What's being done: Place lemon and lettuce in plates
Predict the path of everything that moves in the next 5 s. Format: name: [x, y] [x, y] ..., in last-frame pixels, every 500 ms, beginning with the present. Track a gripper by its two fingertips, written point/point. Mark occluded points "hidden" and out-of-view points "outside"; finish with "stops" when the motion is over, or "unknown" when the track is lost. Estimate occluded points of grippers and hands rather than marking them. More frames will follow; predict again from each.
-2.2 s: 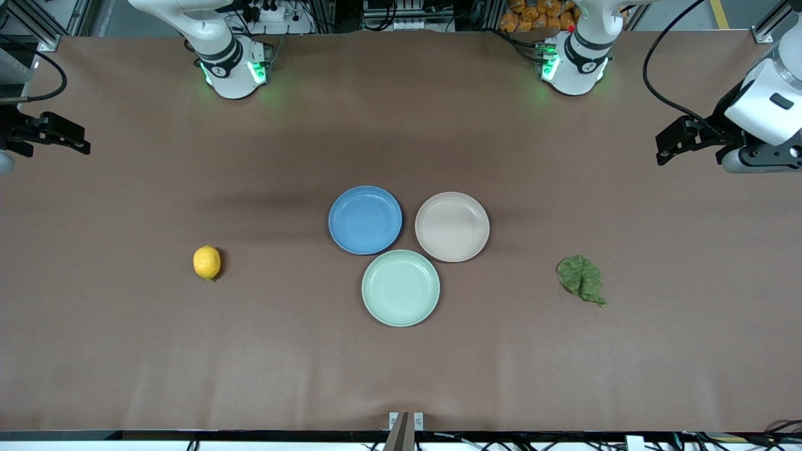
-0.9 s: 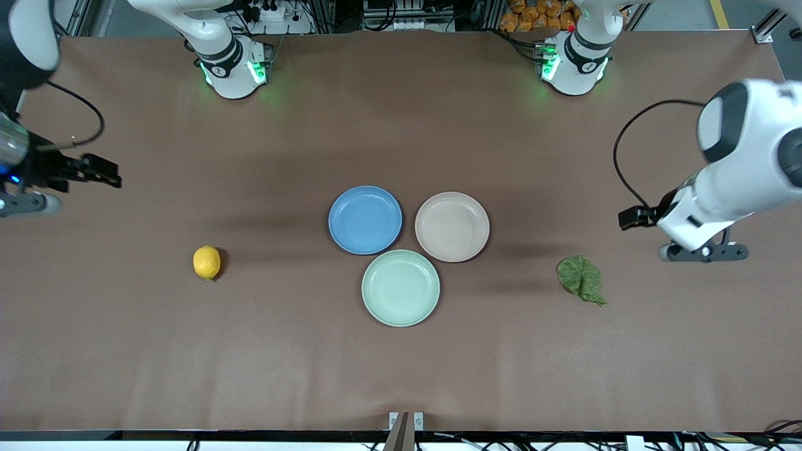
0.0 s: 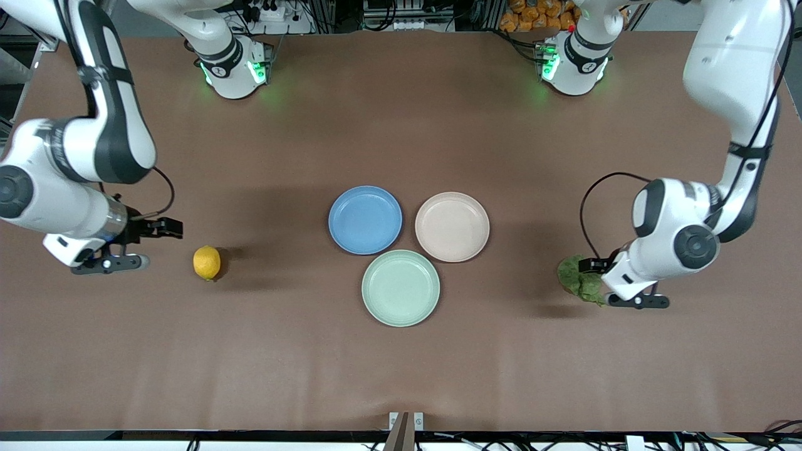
yellow lemon: [207, 262] [207, 262] [207, 262] [207, 265] [207, 266] [212, 266] [223, 266] [254, 261] [299, 251] [339, 235] [349, 232]
green lettuce leaf: [581, 278] [581, 278] [582, 278] [584, 279] [585, 283] [573, 279] [559, 276] hidden hidden hidden hidden
robot's left gripper: [585, 271]/[620, 271] [565, 273]/[598, 272] [568, 276]/[590, 275] [581, 279]/[582, 278] [583, 285]/[584, 285] [560, 279]/[561, 279] [535, 274]/[536, 274] [497, 258]/[499, 257] [462, 233]/[463, 232] [457, 228]/[469, 222] [461, 245]/[491, 227]
robot's right gripper: [141, 239]/[180, 235] [168, 253]/[203, 249] [188, 257]/[221, 254] [194, 259]/[226, 256] [199, 260]/[228, 257] [206, 262]/[225, 260] [214, 262]/[234, 260] [247, 262]/[267, 260] [296, 246]/[316, 245] [334, 231]/[353, 231] [346, 229]/[366, 229]

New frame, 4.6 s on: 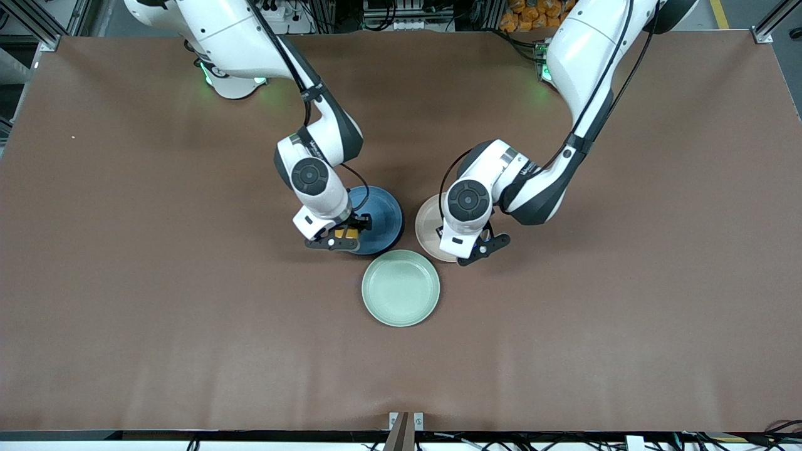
robot's left gripper: [455, 230]/[472, 222] [470, 250]/[501, 231] [513, 256]/[549, 237] [576, 245]/[619, 231] [598, 220]/[645, 208] [620, 198]/[670, 186] [632, 188]/[684, 178] [652, 177]/[706, 171] [664, 165]/[717, 161] stops
robot's right gripper: [339, 229]/[359, 230] [347, 229]/[366, 229] [341, 230]/[372, 231] [343, 235]/[376, 234] [318, 247]/[353, 243] [253, 261]/[290, 251] [174, 253]/[214, 239] [114, 231]/[157, 221] [67, 200]/[112, 193] [47, 183]/[91, 177] [29, 158]/[78, 152]

